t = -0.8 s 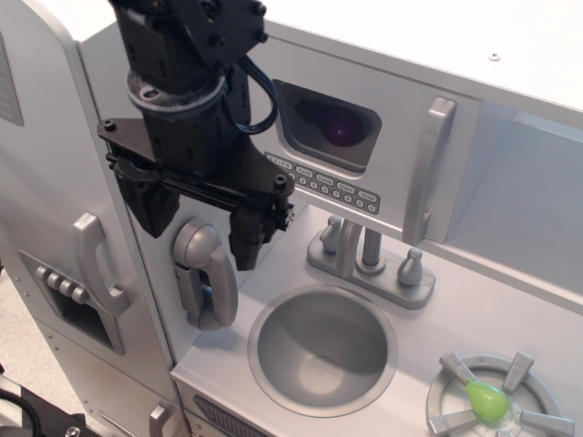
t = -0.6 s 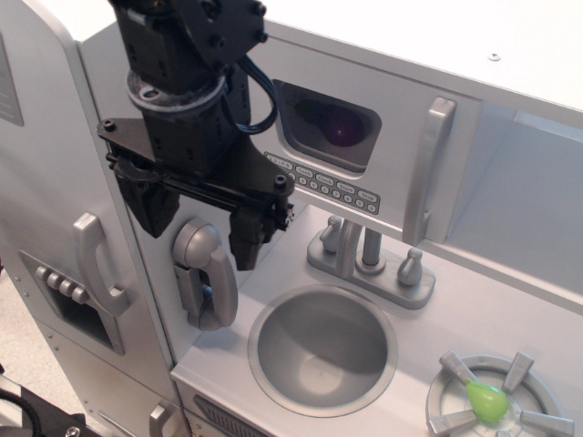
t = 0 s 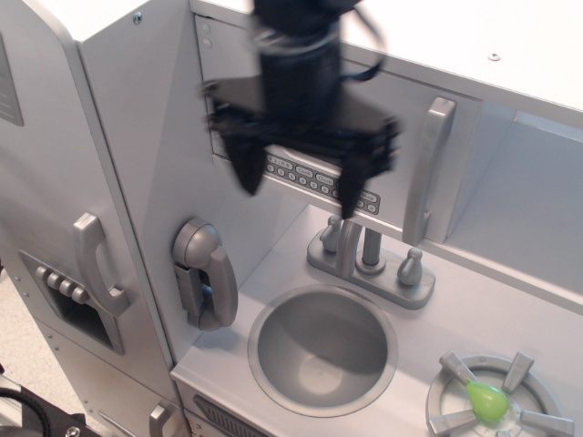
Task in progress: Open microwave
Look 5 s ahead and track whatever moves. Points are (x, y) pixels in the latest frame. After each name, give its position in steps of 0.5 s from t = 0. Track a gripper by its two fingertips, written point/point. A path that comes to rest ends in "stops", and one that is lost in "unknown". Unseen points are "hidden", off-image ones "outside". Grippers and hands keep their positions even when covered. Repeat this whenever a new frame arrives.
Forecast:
microwave door with gray handle: (333, 130) (333, 130) (333, 130) (333, 130) (328, 138) (321, 149) (318, 153) (314, 158) (313, 158) (269, 176) (224, 194)
black robot gripper: (251, 195)/(346, 218) (349, 159)/(442, 178) (378, 159)/(466, 180) (394, 177)/(451, 191) (383, 206)/(412, 215) (397, 223)/(436, 235) (443, 230)/(503, 247) (490, 238)/(570, 259) (452, 200)/(540, 221) (353, 207)/(436, 234) (277, 233)/(353, 269)

